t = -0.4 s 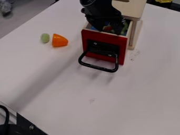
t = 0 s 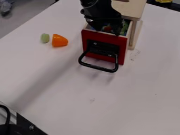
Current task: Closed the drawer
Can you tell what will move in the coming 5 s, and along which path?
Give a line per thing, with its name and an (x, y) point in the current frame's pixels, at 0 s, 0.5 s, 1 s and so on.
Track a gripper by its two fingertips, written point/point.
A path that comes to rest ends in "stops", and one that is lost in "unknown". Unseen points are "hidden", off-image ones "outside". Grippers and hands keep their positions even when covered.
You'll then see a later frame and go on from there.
red wooden drawer with black handle: (106, 41) (106, 41) (106, 41) (106, 41) (106, 41) (107, 40) (107, 40) (109, 35) (111, 30) (113, 27) (113, 26)
black robot gripper: (99, 31)/(117, 36) (95, 40)/(115, 44) (91, 49)/(113, 52) (88, 56)/(112, 58) (92, 51)/(116, 55) (92, 51)/(116, 54) (93, 49)/(117, 52) (89, 39)/(110, 42) (89, 33)/(109, 35) (95, 31)/(114, 33) (97, 32)/(116, 34)

